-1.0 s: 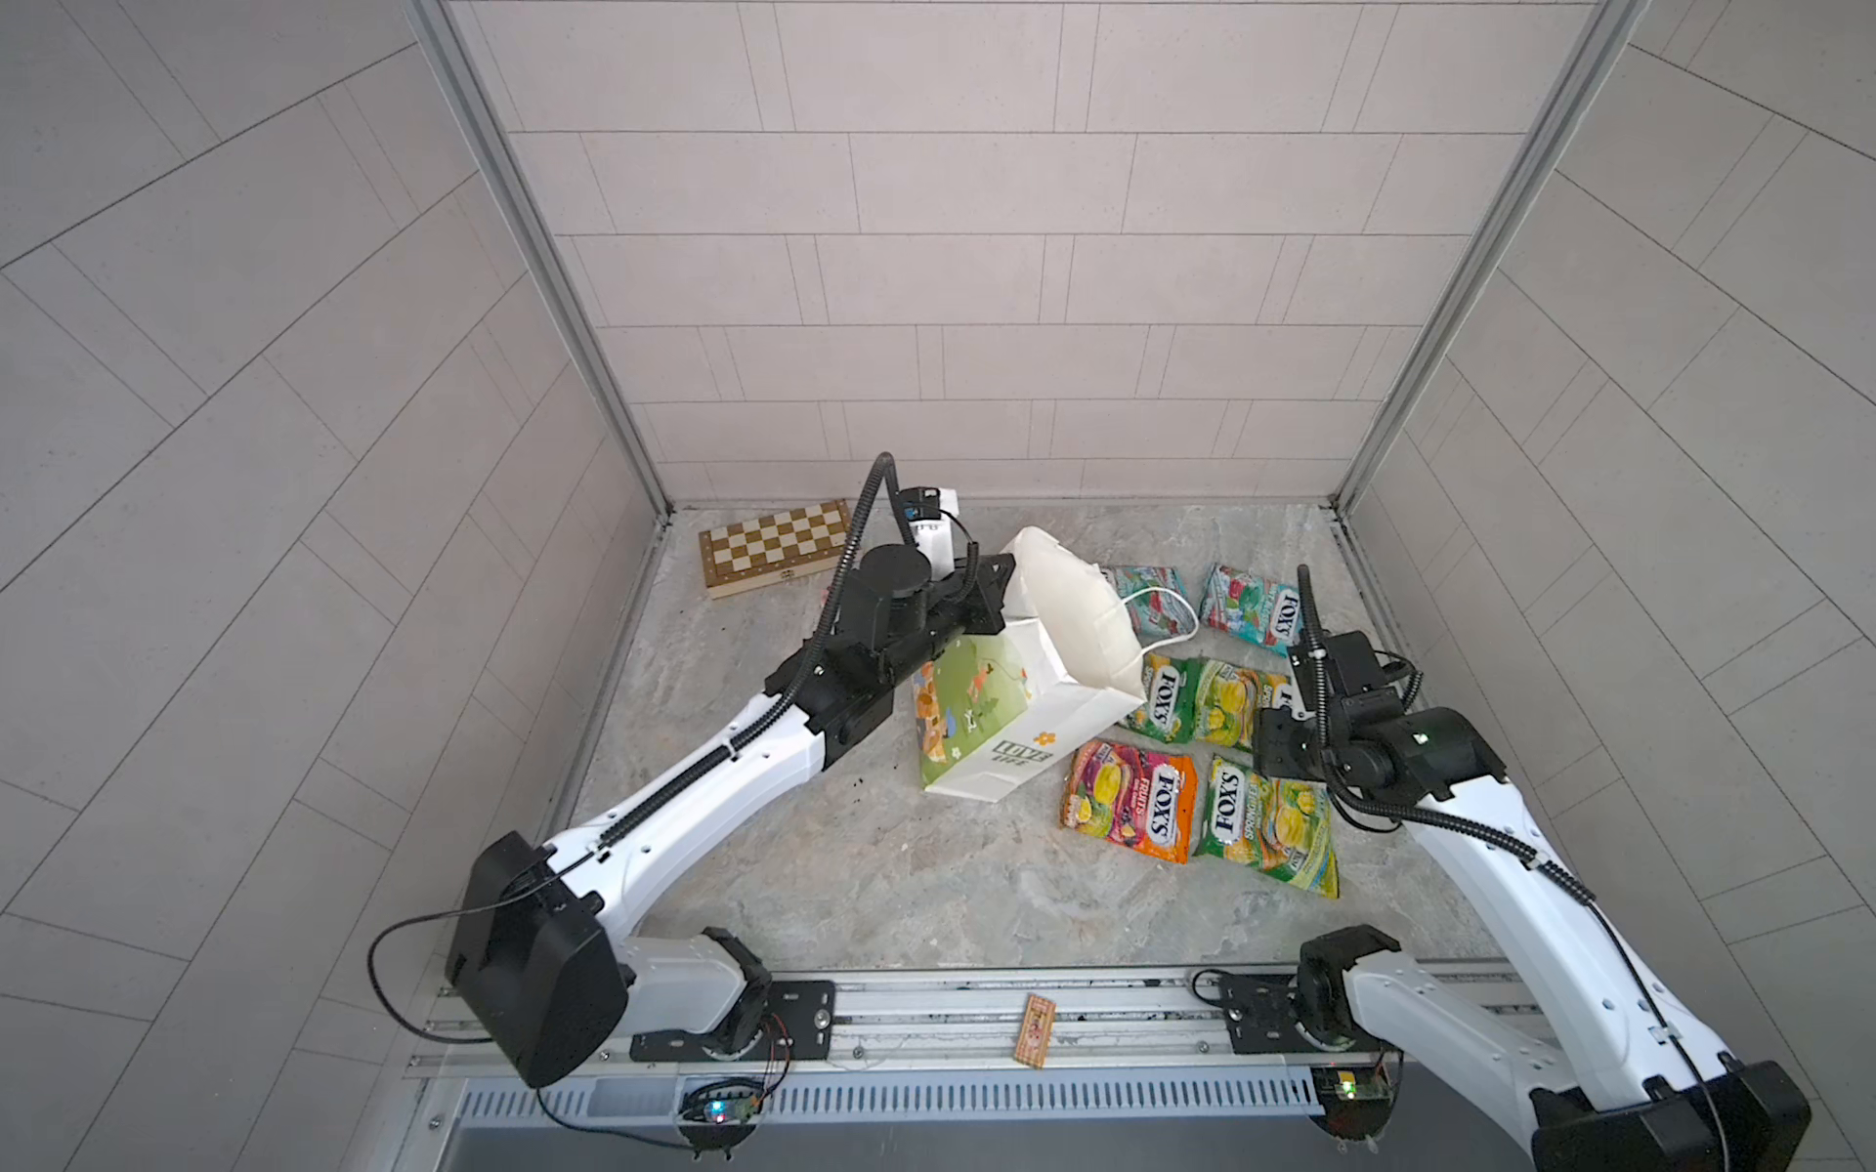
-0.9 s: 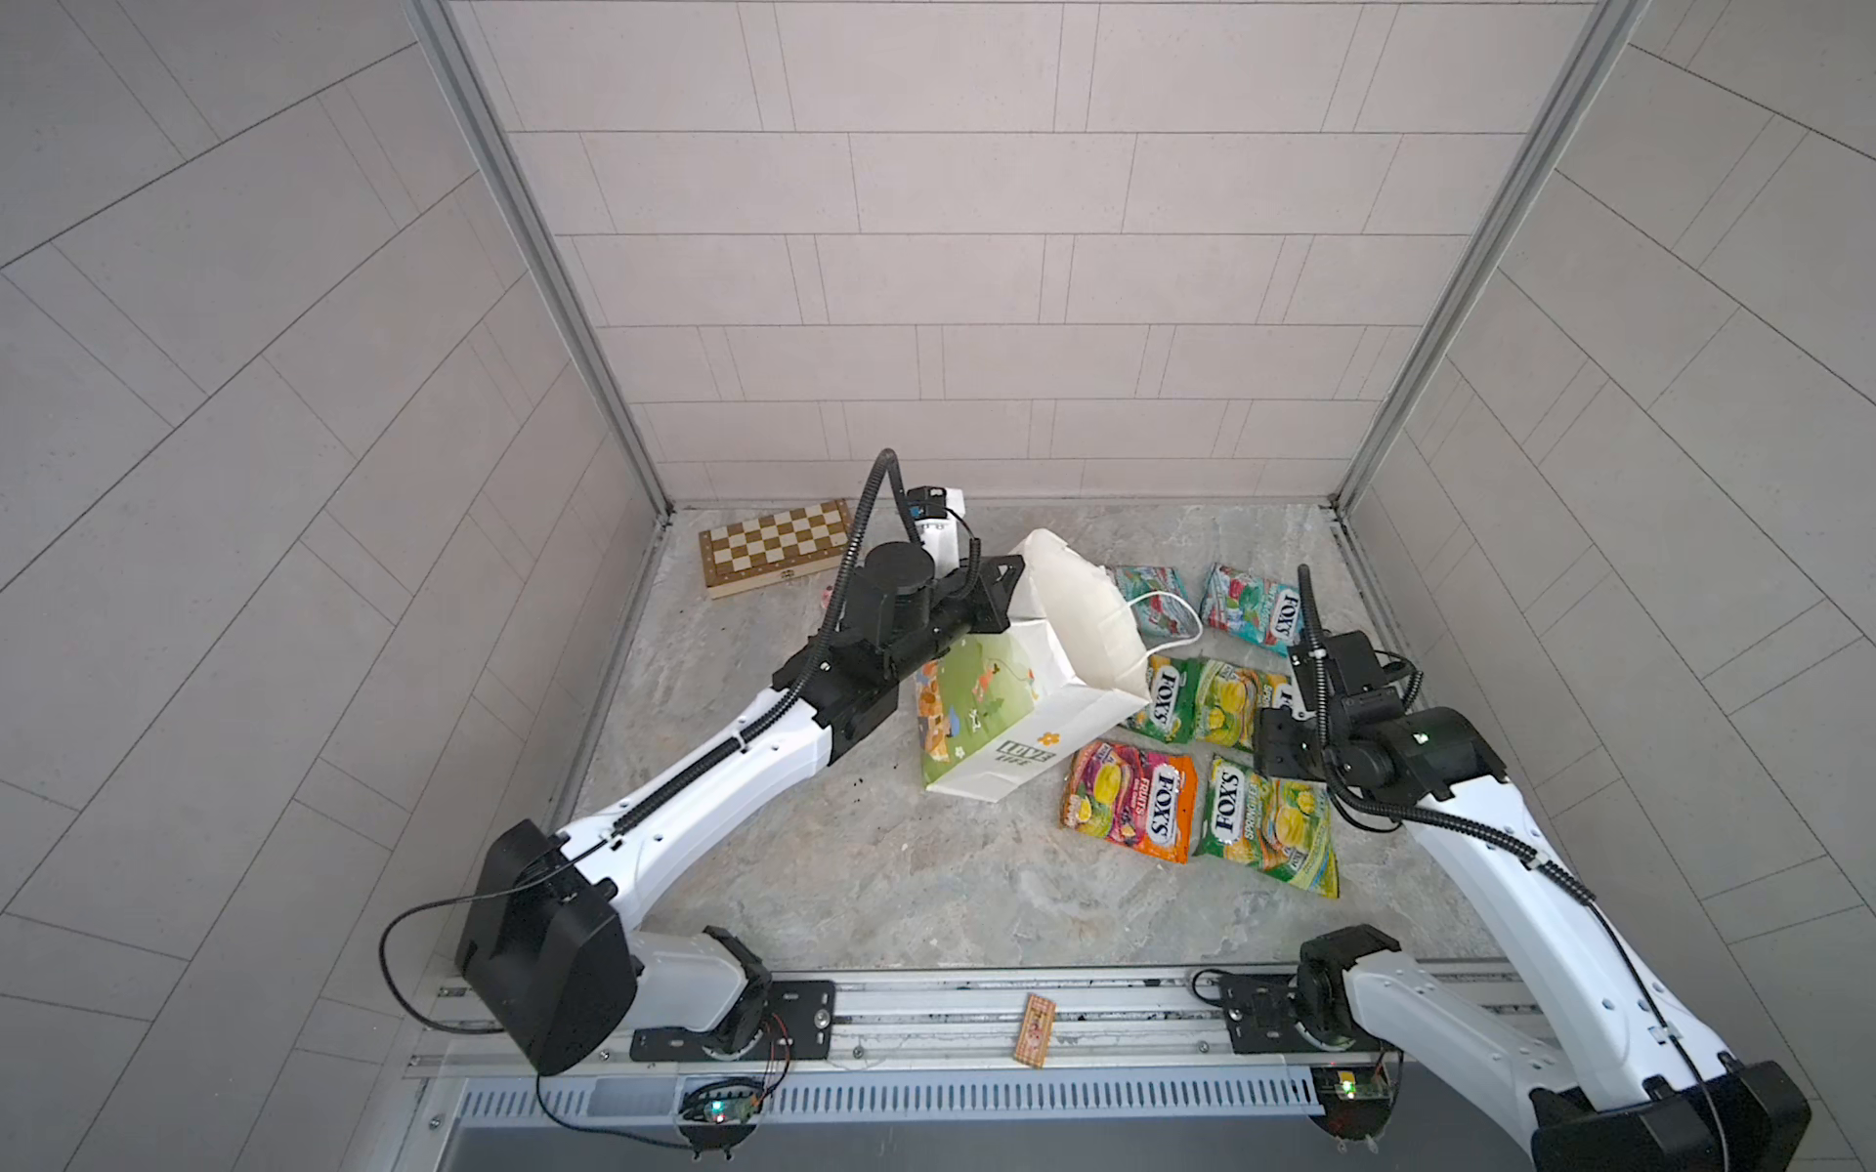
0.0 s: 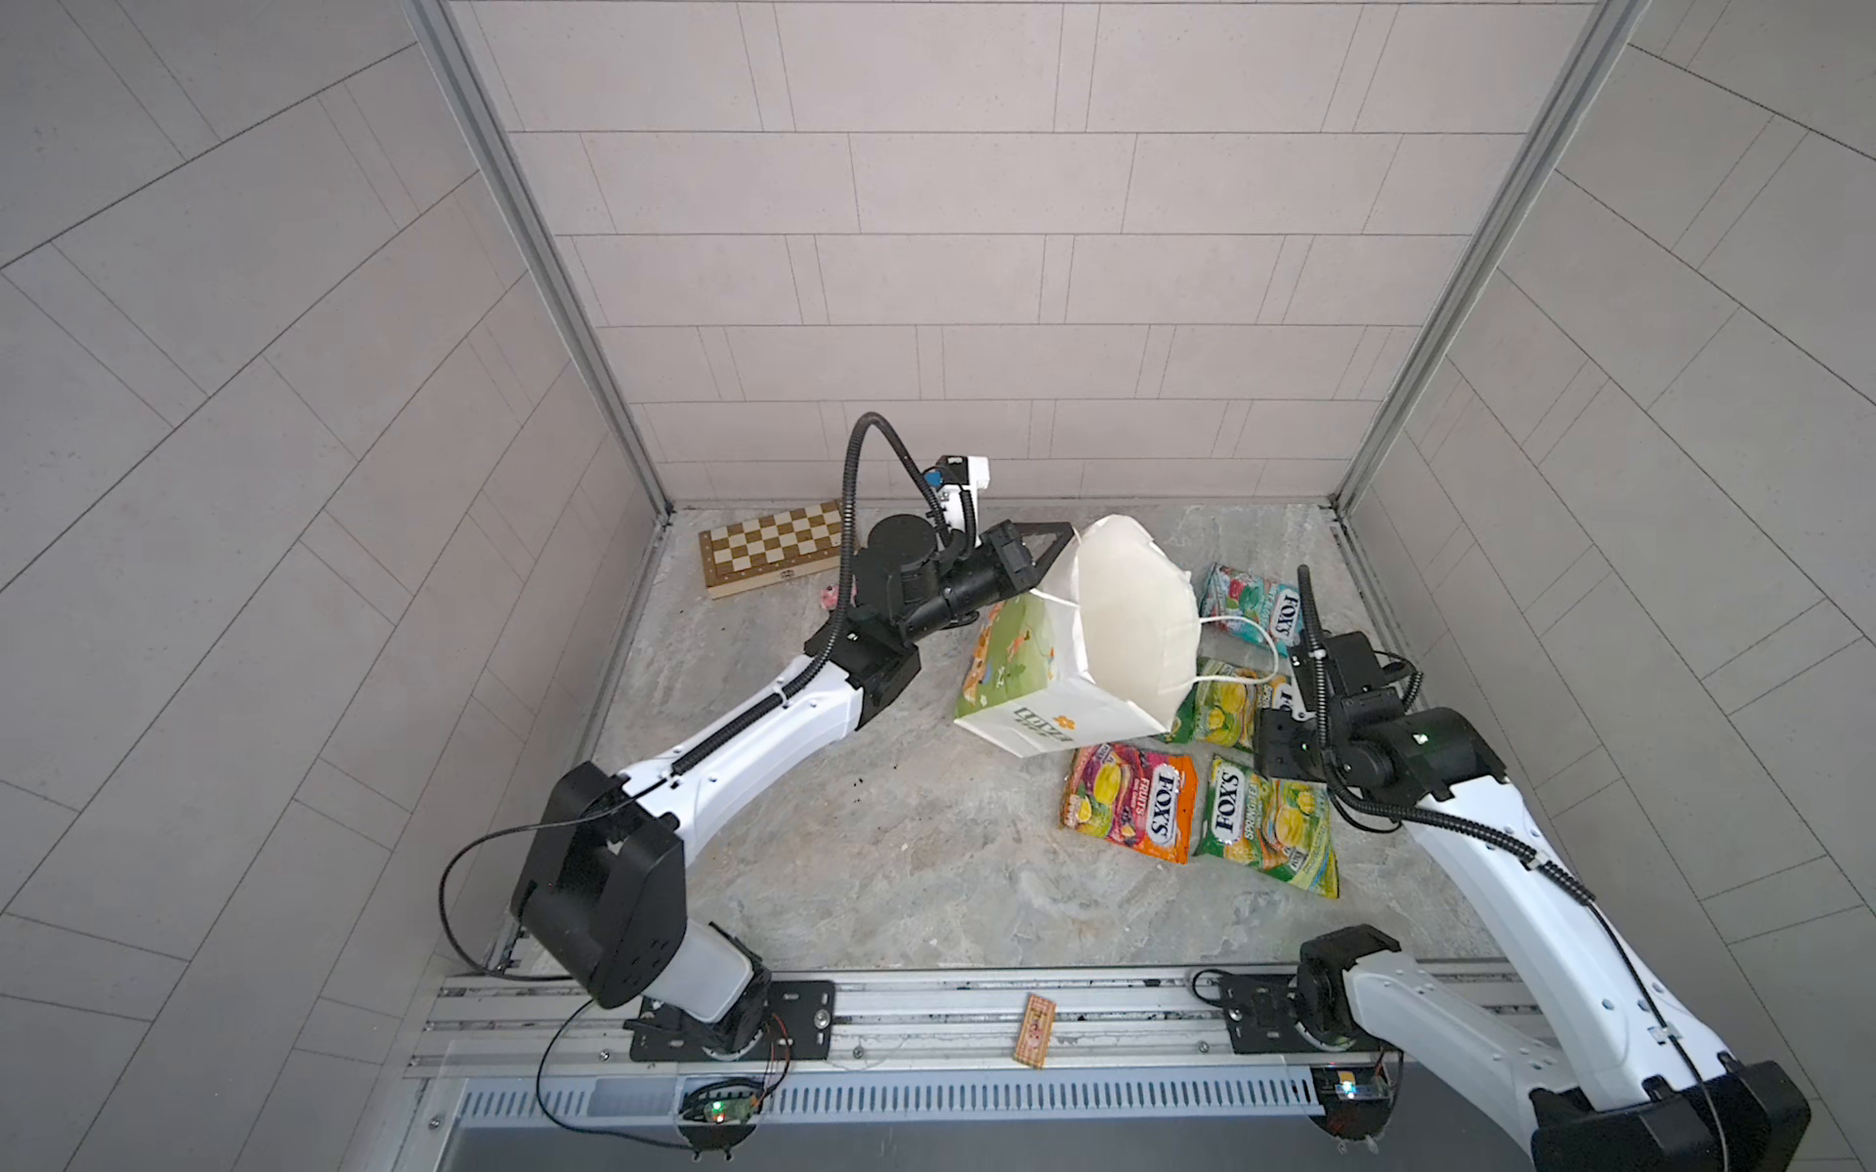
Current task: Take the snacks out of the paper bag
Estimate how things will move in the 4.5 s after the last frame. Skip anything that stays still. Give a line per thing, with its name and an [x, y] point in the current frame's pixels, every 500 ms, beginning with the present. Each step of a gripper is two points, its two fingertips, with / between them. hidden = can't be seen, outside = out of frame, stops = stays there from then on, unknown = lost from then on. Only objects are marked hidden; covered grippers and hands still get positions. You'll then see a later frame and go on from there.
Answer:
white paper bag: [1082, 642] [1056, 615] [1013, 607] stops
left gripper: [1070, 527]/[1070, 536] [1017, 528]/[1016, 537] [946, 538]/[945, 546] [907, 543]/[911, 552] [833, 580]/[834, 591] [773, 622]/[803, 626] [722, 668]/[808, 656] [707, 673]/[818, 661] [715, 662]/[821, 645] [718, 665]/[824, 645]
right gripper: [1257, 721]/[1257, 756] [1257, 722]/[1257, 757] [1257, 724]/[1257, 759] [1256, 719]/[1260, 745] [1261, 699]/[1281, 694] [1272, 684]/[1319, 674] [1277, 676]/[1351, 679] [1253, 663]/[1338, 684] [1228, 675]/[1322, 702] [1219, 653]/[1316, 683]

